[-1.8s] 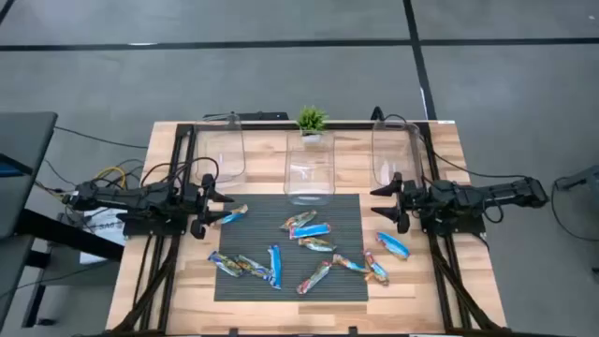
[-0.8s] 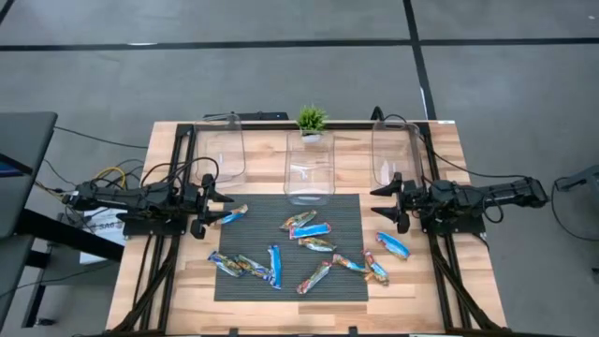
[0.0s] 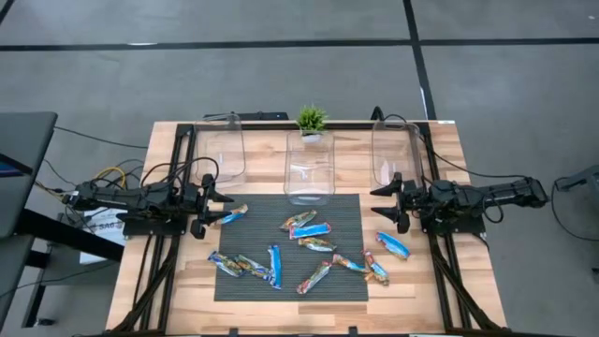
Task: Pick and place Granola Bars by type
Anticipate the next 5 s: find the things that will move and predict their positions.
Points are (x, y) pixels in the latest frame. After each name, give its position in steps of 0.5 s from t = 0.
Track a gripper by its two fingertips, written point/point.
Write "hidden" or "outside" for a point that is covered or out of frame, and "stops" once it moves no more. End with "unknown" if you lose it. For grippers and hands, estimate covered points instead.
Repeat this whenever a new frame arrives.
robot's left gripper: (234, 202)/(232, 214) (233, 192)/(232, 196) (225, 173)/(220, 173) (238, 170)/(237, 172) (237, 186)/(243, 192) (227, 203)/(233, 211) (226, 208)/(232, 218) (222, 211)/(227, 218) (232, 210)/(232, 210) (227, 175)/(228, 176) (217, 153)/(218, 154)
robot's right gripper: (371, 209)/(370, 194) (371, 209)/(370, 194) (371, 209)/(370, 194) (385, 189)/(378, 181) (370, 201)/(369, 187) (364, 204)/(366, 191) (363, 206)/(365, 191) (361, 204)/(363, 189) (356, 202)/(356, 186) (352, 177)/(357, 161) (353, 171)/(360, 156)

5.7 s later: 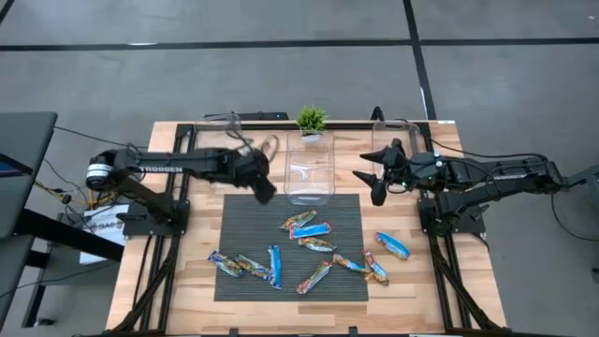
green and tan granola bar: (299, 220) (299, 220) (299, 220) (299, 221) (299, 227) (290, 227) hidden (225, 172) stops
robot's left gripper: (262, 178)/(269, 185) (281, 209)/(285, 219) (289, 215)/(292, 224) (287, 218)/(291, 226) (288, 224)/(289, 224) (276, 219)/(276, 219) (243, 173)/(243, 173) (210, 151)/(213, 152) (219, 148)/(230, 152) (271, 192)/(274, 201) (267, 230)/(268, 240)
robot's right gripper: (353, 172)/(359, 157) (353, 178)/(359, 162) (354, 179)/(359, 163) (354, 179)/(359, 163) (354, 179)/(359, 163) (354, 179)/(359, 163) (353, 181)/(358, 165) (352, 180)/(357, 163) (352, 180)/(357, 164) (363, 204)/(363, 186) (356, 253)/(360, 238)

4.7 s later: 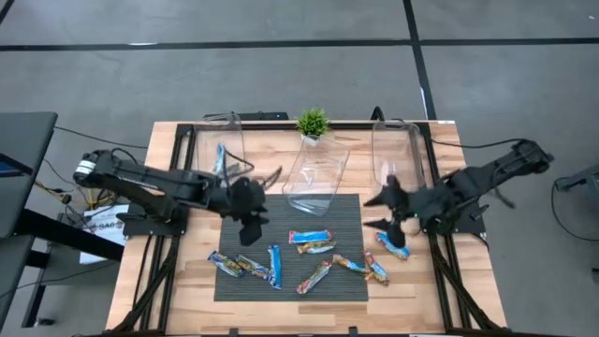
orange and blue granola bar: (351, 265) (351, 265) (350, 263) (345, 261) (329, 241) (314, 217) (304, 196) (301, 185) (301, 185) (279, 171) hidden
robot's left gripper: (267, 213)/(270, 222) (264, 238)/(264, 249) (263, 241)/(263, 251) (264, 238)/(264, 249) (265, 219)/(270, 228) (283, 192)/(288, 199) (289, 177)/(297, 186) (304, 176)/(310, 183) (305, 176)/(307, 178) (293, 168)/(295, 169) (234, 141)/(237, 142)
robot's right gripper: (363, 225)/(363, 207) (356, 262)/(362, 247) (353, 270)/(360, 257) (352, 262)/(354, 259) (334, 256)/(334, 256) (312, 217)/(312, 217) (304, 198)/(304, 198) (301, 188)/(301, 188) (301, 188)/(301, 188) (307, 196)/(310, 189) (323, 193)/(328, 184)

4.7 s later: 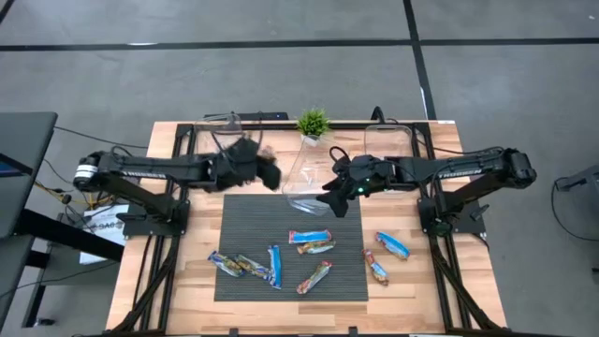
orange and blue granola bar: (265, 163) hidden (227, 161) stops
green, gold and silver granola bar: (316, 247) (316, 247) (316, 247) (316, 247) (316, 247) (315, 247) (316, 244) (316, 244) (307, 240) (288, 218) (279, 184)
robot's left gripper: (271, 156)/(274, 157) (228, 136)/(231, 137) (220, 136)/(230, 138) (273, 172)/(276, 179) (275, 203)/(276, 211) (273, 210)/(275, 217) (273, 209)/(275, 217) (273, 208)/(275, 215) (265, 197)/(269, 203) (257, 185)/(265, 191) (262, 173)/(272, 178)
robot's right gripper: (316, 198)/(322, 189) (324, 192)/(328, 182) (324, 194)/(328, 185) (339, 226)/(341, 215) (335, 246)/(336, 235) (326, 248)/(326, 237) (328, 243)/(328, 234) (330, 240)/(330, 238) (322, 247)/(322, 247) (297, 223)/(297, 223) (284, 189)/(284, 189)

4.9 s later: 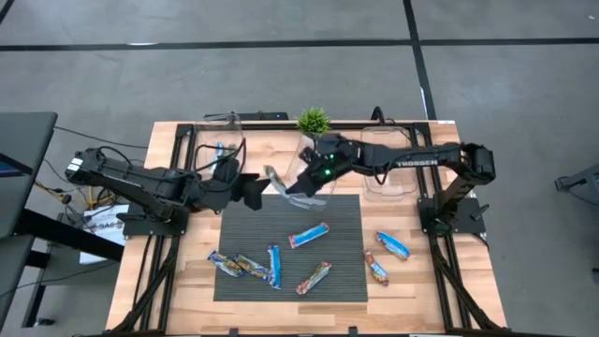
green, gold and silver granola bar: (280, 185) (275, 178) (276, 177) (275, 177) hidden hidden hidden (228, 152) stops
robot's left gripper: (261, 175)/(271, 180) (269, 166)/(279, 171) (276, 168)/(280, 171) (275, 168)/(277, 169) (244, 144)/(246, 144) (225, 137)/(229, 138) (217, 135)/(228, 138) (237, 146)/(246, 151) (273, 194)/(276, 203) (276, 206)/(278, 216) (276, 209)/(278, 219)
robot's right gripper: (286, 193)/(286, 193) (282, 187)/(282, 187) (281, 185)/(281, 185) (282, 187)/(283, 185) (306, 183)/(311, 174) (313, 168)/(317, 159) (314, 170)/(318, 161) (319, 185)/(322, 176) (358, 228)/(360, 219) (387, 241)/(391, 233) (389, 254)/(392, 245)

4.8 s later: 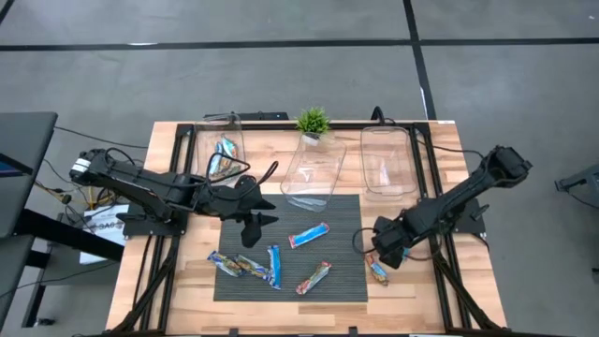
bright blue granola bar: (393, 245) (387, 222) (380, 199) (373, 176) (384, 156) (388, 158) (388, 161) stops
robot's left gripper: (276, 208)/(278, 219) (276, 209)/(278, 219) (280, 205)/(282, 216) (279, 179)/(284, 190) (280, 177)/(285, 188) (280, 175)/(285, 186) (280, 178)/(285, 189) (281, 182)/(284, 193) (279, 185)/(283, 196) (277, 192)/(280, 203) (277, 193)/(279, 205)
robot's right gripper: (391, 248)/(395, 240) (388, 253)/(390, 249) (355, 229)/(356, 228) (368, 175)/(369, 175) (376, 153)/(377, 153) (387, 157)/(392, 156) (370, 171)/(379, 166) (376, 235)/(382, 228) (378, 274)/(384, 267) (364, 264)/(371, 257) (362, 265)/(364, 263)

